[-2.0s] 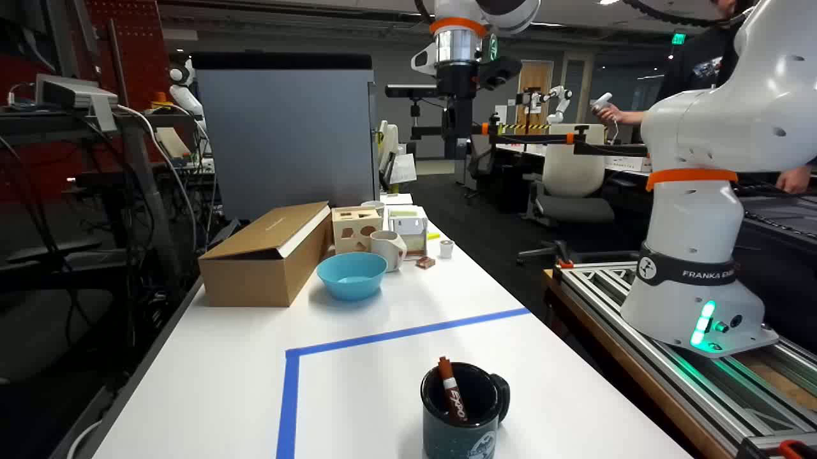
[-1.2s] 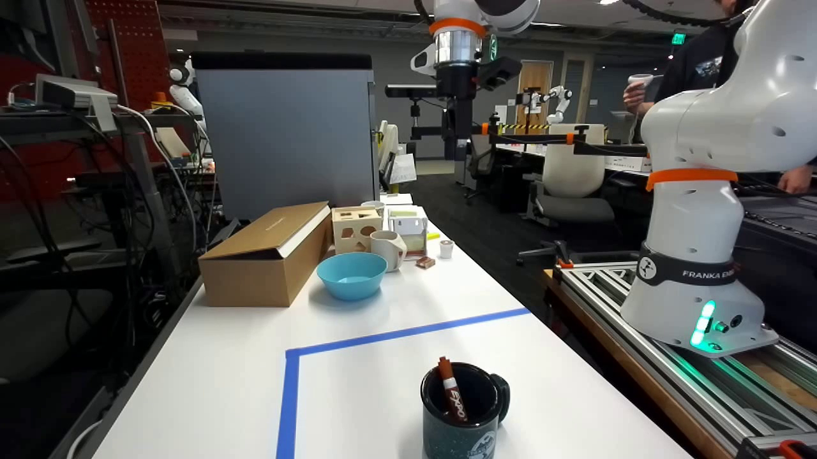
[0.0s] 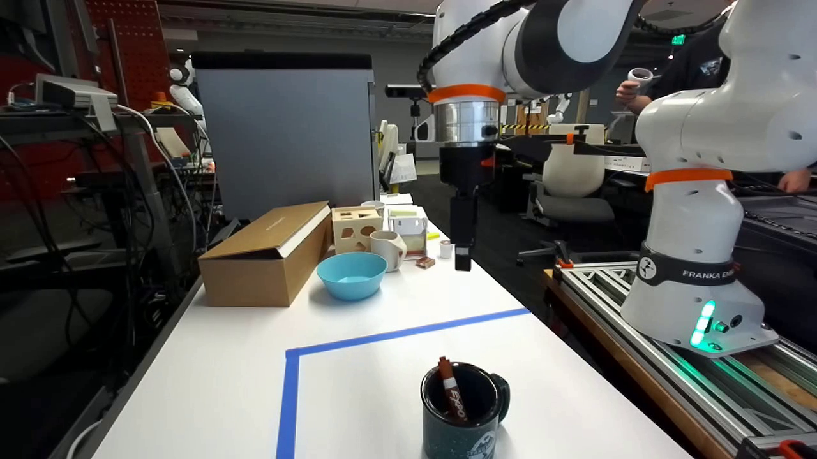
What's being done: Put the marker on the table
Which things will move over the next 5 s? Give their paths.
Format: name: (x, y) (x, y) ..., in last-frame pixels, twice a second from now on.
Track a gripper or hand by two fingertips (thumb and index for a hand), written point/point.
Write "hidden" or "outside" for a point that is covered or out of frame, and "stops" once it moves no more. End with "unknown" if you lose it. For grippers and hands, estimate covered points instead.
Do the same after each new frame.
human hand on the left: (631, 83)/(618, 88) (650, 89)/(637, 94) outside outside outside outside outside outside outside outside outside
gripper: (467, 249)/(463, 270) (475, 258)/(476, 283) (472, 294)/(466, 321) (472, 336)/(450, 366) (475, 348)/(453, 381) (457, 352)/(427, 384) (472, 359)/(434, 390) (490, 350)/(446, 377) (502, 358)/(458, 381) (476, 352)/(432, 367) (446, 358)/(425, 364)

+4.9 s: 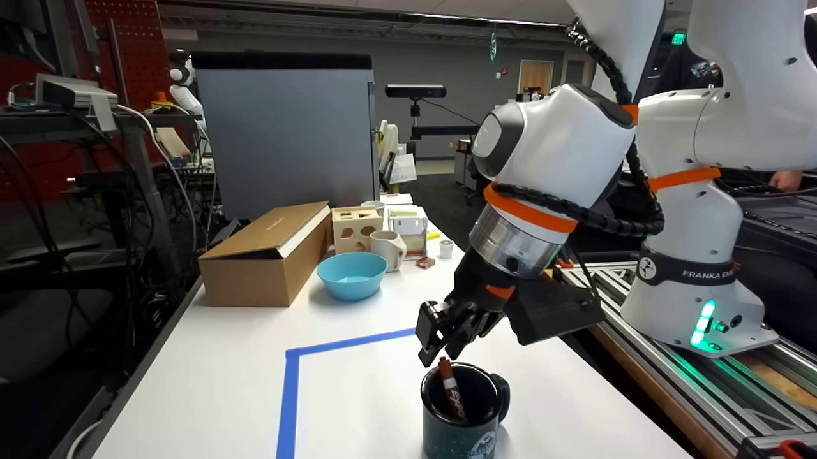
red-brown Expo marker: (456, 399) (453, 399) (452, 399) (460, 404) (467, 399) (453, 387) (429, 359) (407, 318) (413, 323) (424, 340) (433, 357)
human hand on the left: outside outside outside (655, 84)/(645, 89) outside (646, 74)/(640, 80) (637, 72)/(631, 78) (621, 92)/(612, 100) (618, 107)/(608, 114) (618, 119)/(608, 127) (619, 124)/(608, 131)
gripper: (449, 355)/(423, 362) (453, 363)/(428, 371) (445, 367)/(435, 370) (455, 375)/(446, 379) (463, 361)/(453, 363) (450, 351)/(440, 352) (429, 320)/(418, 318) (413, 288)/(403, 284) (422, 289)/(412, 286) (435, 314)/(425, 310) (442, 335)/(430, 332)

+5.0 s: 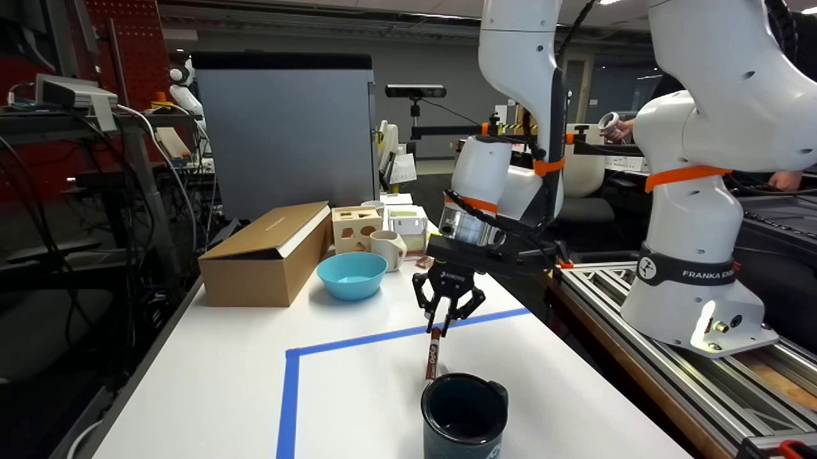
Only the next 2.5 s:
red-brown Expo marker: (433, 357) (424, 370) stops
human hand on the left: (619, 124)/(608, 131) (625, 97)/(613, 104) (624, 80)/(613, 84) (615, 83)/(604, 87) (606, 85)/(596, 89) (597, 87)/(588, 92)
gripper: (442, 335)/(430, 332) (451, 341)/(412, 332) (466, 338)/(418, 332) (488, 324)/(452, 332) (464, 298)/(449, 316) (443, 281)/(436, 299)

